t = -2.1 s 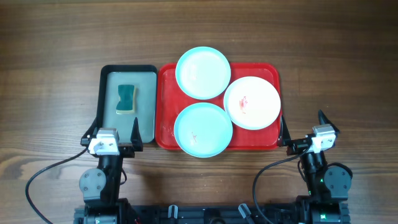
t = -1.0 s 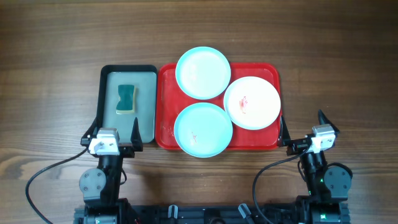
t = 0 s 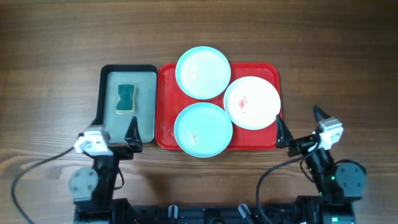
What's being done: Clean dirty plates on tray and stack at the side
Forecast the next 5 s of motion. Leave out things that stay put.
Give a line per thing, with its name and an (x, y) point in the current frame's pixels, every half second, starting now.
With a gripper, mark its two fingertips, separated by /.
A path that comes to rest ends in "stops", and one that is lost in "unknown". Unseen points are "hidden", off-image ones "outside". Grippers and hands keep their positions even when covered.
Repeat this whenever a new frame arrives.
green and yellow sponge: (126, 99) (126, 99) (126, 99) (126, 99) (126, 99) (126, 99) (126, 99) (126, 99) (124, 93) (115, 67) (120, 69)
robot's left gripper: (99, 118)/(133, 117) (113, 86)/(143, 81) (129, 90)/(134, 89) (124, 95)/(132, 92) (118, 91)/(126, 88) (116, 91)/(124, 89) (114, 92)/(123, 90) (122, 99)/(130, 98) (127, 98)/(127, 98) (122, 70)/(122, 70) (123, 72)/(123, 72)
robot's right gripper: (280, 114)/(314, 104) (285, 71)/(319, 64) (260, 85)/(269, 85) (239, 90)/(249, 89) (227, 69)/(237, 68) (230, 70)/(231, 70) (231, 71)/(231, 71) stops

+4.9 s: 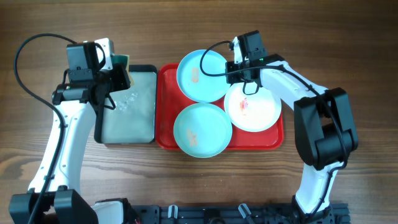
light blue plate: (204, 76) (201, 78) (200, 79) (199, 79) (198, 80) (195, 82) (195, 82) (201, 81) (195, 82) (199, 82) (198, 84)
green and yellow sponge: (121, 70) (117, 65) (123, 61) (129, 57) (134, 54) (177, 67) (182, 78) (197, 78) (192, 72) (186, 84) (195, 87)
robot's left gripper: (123, 72)/(123, 72) (119, 68)/(119, 68) (115, 67)/(115, 67) (125, 58)/(125, 58) (134, 52)/(134, 52) (179, 69)/(179, 69) (184, 81)/(184, 81) (201, 81)/(201, 81) (191, 75)/(191, 75) (188, 87)/(189, 87) (201, 89)/(201, 89)
robot's right gripper: (230, 73)/(230, 73) (228, 75)/(228, 75) (227, 74)/(227, 74) (227, 73)/(227, 73) (223, 73)/(223, 73) (220, 74)/(220, 74) (220, 74)/(220, 74) (225, 72)/(225, 72) (219, 74)/(219, 74) (222, 73)/(222, 73) (222, 73)/(223, 73)

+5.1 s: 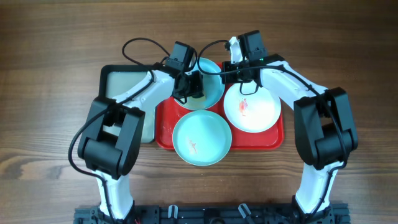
light blue plate: (198, 84) (199, 85) (197, 86) (198, 88) (197, 88) (196, 89) (194, 89) (193, 90) (193, 90) (190, 90) (186, 91)
green and yellow sponge: (197, 88) (198, 89) (187, 83) (187, 83) (189, 87) (198, 87) (188, 91) (188, 85) (156, 83) (130, 89) (125, 93)
robot's left gripper: (198, 90)/(198, 90) (203, 91)/(203, 91) (187, 83)/(188, 83) (187, 82)/(187, 82) (187, 90)/(187, 90) (205, 89)/(205, 89) (185, 91)/(185, 91) (200, 93)/(200, 93) (135, 82)/(135, 82) (118, 93)/(118, 93) (120, 96)/(120, 96)
robot's right gripper: (221, 74)/(221, 74) (221, 74)/(222, 74) (218, 75)/(222, 74) (222, 81)/(225, 80) (221, 79)/(221, 79) (220, 80)/(220, 80) (217, 81)/(217, 81) (217, 80)/(217, 80) (216, 80)/(219, 80) (217, 81)/(224, 80) (209, 83)/(209, 83)

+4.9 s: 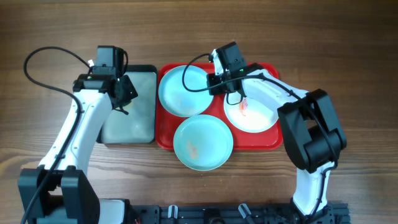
light blue plate: (186, 91) (186, 91) (186, 91) (184, 81) (173, 62) (152, 59) (131, 49) (123, 43) (132, 51) (187, 60) (301, 60)
green and yellow sponge: (126, 93) (125, 93) (125, 93) (125, 93) (124, 96) (121, 104) (121, 106) (121, 106) (121, 105) (121, 104) (121, 102)
robot's left gripper: (121, 96)/(121, 96) (122, 95)/(122, 95) (122, 95)/(122, 95) (122, 95)/(122, 95) (122, 97)/(122, 97) (118, 108)/(118, 108) (118, 108)/(118, 108) (118, 107)/(118, 107) (118, 107)/(118, 107) (118, 107)/(118, 107) (118, 104)/(118, 104)
robot's right gripper: (210, 85)/(210, 85) (209, 83)/(210, 83) (209, 86)/(212, 86) (209, 82)/(210, 82) (197, 49)/(197, 49) (171, 47)/(172, 47) (140, 31)/(140, 31) (140, 25)/(140, 25) (145, 28)/(145, 28) (196, 39)/(196, 38) (336, 66)/(336, 66)

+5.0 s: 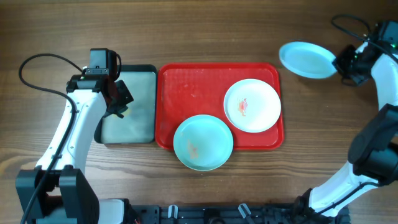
light blue plate: (308, 60) (322, 69) stops
robot's right gripper: (340, 69)/(340, 69) (331, 76)/(333, 77) (288, 76)/(288, 76) (281, 79)/(282, 79) (283, 77)/(283, 77) (283, 78)/(284, 78) (285, 79)/(285, 79) (276, 78)/(276, 78) (285, 78)/(285, 78) (278, 77)/(278, 77) (251, 94)/(259, 96)

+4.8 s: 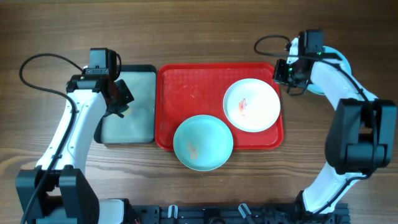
mint green plate: (203, 142) (203, 142) (203, 142) (196, 120) (189, 98) (194, 92) stops
green and yellow sponge: (121, 102) (122, 100) (122, 101) (122, 101) (123, 101) (123, 98) (125, 95) (128, 93) (140, 90) (152, 87) (169, 90)
robot's left gripper: (119, 103)/(119, 103) (119, 101)/(119, 101) (119, 102)/(119, 102) (119, 103)/(119, 102) (120, 102)/(121, 102) (120, 99)/(120, 99) (124, 94)/(124, 94) (124, 94)/(124, 94) (131, 91)/(132, 91) (147, 86)/(147, 86) (170, 89)/(170, 89)
robot's right gripper: (273, 77)/(279, 78) (234, 125)/(243, 124) (230, 139)/(235, 138) (220, 116)/(220, 116) (216, 91)/(216, 91) (218, 74)/(228, 71) (214, 80)/(219, 78) (221, 89)/(221, 89) (219, 83)/(222, 83) (220, 83)/(220, 83) (216, 88)/(217, 88)

